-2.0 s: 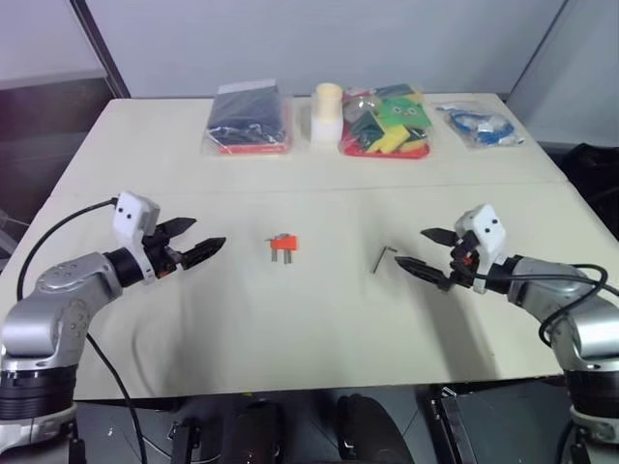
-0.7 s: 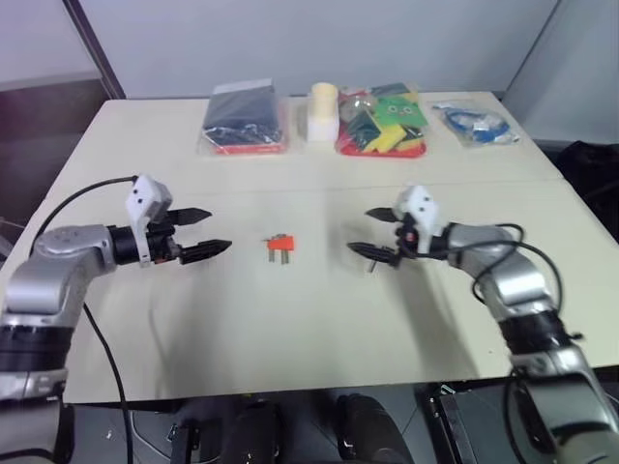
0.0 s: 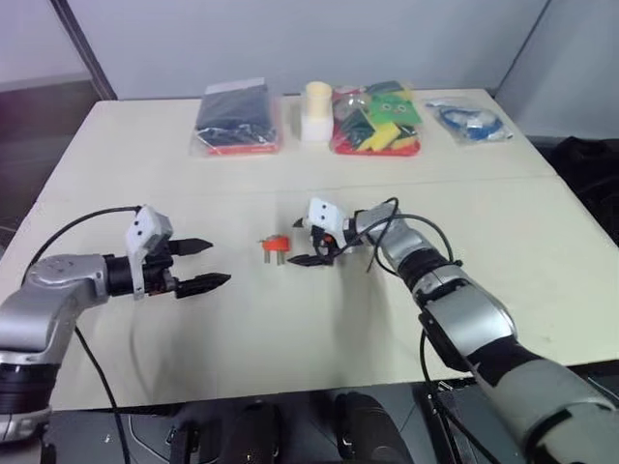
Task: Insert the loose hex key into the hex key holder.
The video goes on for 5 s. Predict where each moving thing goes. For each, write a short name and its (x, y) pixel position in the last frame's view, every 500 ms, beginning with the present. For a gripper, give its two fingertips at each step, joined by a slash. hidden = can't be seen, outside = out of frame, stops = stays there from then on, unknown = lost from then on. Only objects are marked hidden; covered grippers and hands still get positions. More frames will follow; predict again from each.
orange hex key holder with keys: (276, 246) (272, 248) (270, 248) (268, 248) (266, 249) (264, 249) (269, 221) (279, 162) (277, 161) (279, 172) (279, 172)
left gripper: (213, 245)/(231, 276) (212, 247)/(233, 276) (208, 249)/(233, 276) (208, 252)/(233, 278) (208, 251)/(235, 276) (209, 250)/(236, 274) (222, 218)/(248, 241) (253, 155)/(271, 173) (274, 158)/(292, 174) (280, 159)/(289, 166) (283, 164)/(291, 168)
right gripper: (292, 225)/(287, 260) (280, 230)/(277, 266) (268, 239)/(268, 269) (281, 235)/(280, 269) (277, 237)/(276, 263) (273, 239)/(271, 257) (278, 209)/(277, 227) (287, 147)/(290, 169) (284, 145)/(288, 168) (285, 158)/(290, 179) (285, 156)/(290, 178)

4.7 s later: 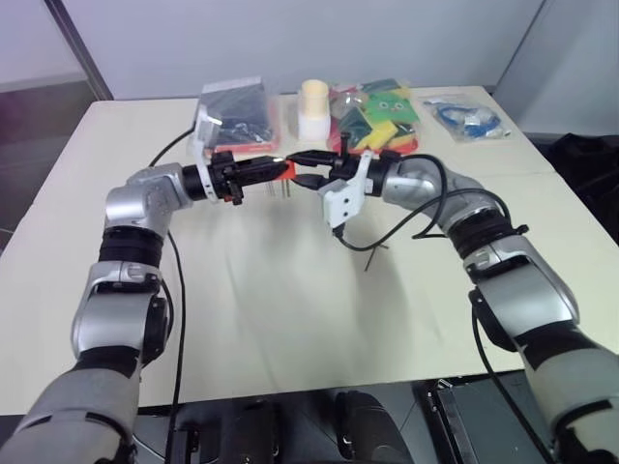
orange hex key holder with keys: (280, 173) (279, 171) (274, 173) (271, 194) (281, 220) (281, 217) (281, 215) (280, 214) (279, 199) (294, 173) (307, 161)
L-shaped metal hex key: (373, 254) (373, 254) (374, 254) (377, 255) (380, 255) (377, 256) (375, 257) (370, 256) (355, 174) (337, 104) (319, 101)
left gripper: (281, 161)/(290, 166) (284, 165)/(291, 169) (282, 171)/(286, 175) (279, 193)/(284, 197) (289, 221)/(294, 224) (289, 219)/(294, 222) (288, 217)/(293, 220) (288, 215)/(293, 218) (287, 200)/(292, 202) (301, 173)/(306, 176) (314, 161)/(319, 164)
right gripper: (285, 158)/(290, 179) (285, 155)/(290, 177) (304, 165)/(306, 196) (354, 207)/(345, 238) (391, 239)/(363, 251) (386, 243)/(363, 252) (381, 246)/(363, 253) (371, 248)/(360, 253) (353, 167)/(347, 171) (337, 95)/(332, 98) (319, 90)/(315, 93)

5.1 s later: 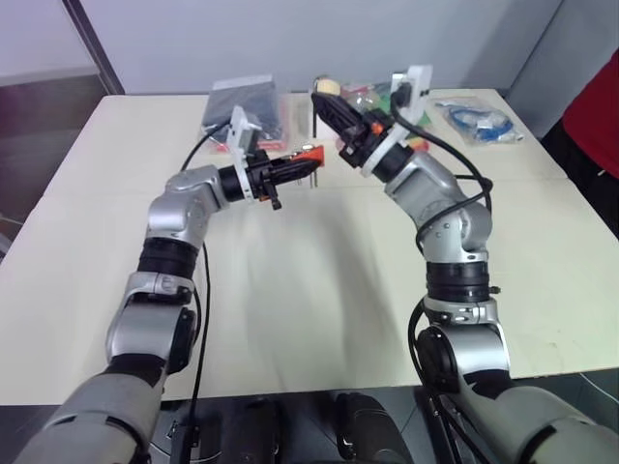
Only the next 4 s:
L-shaped metal hex key: (315, 103) (317, 107) (318, 107) (316, 111) (316, 116) (317, 122) (317, 124) (314, 141) (312, 153)
right gripper: (315, 93)/(310, 95) (317, 98)/(312, 100) (316, 96)/(312, 99) (315, 100)/(310, 102) (317, 105)/(312, 108) (317, 113)/(312, 115) (317, 116)/(312, 118) (317, 131)/(312, 135) (329, 140)/(307, 154)

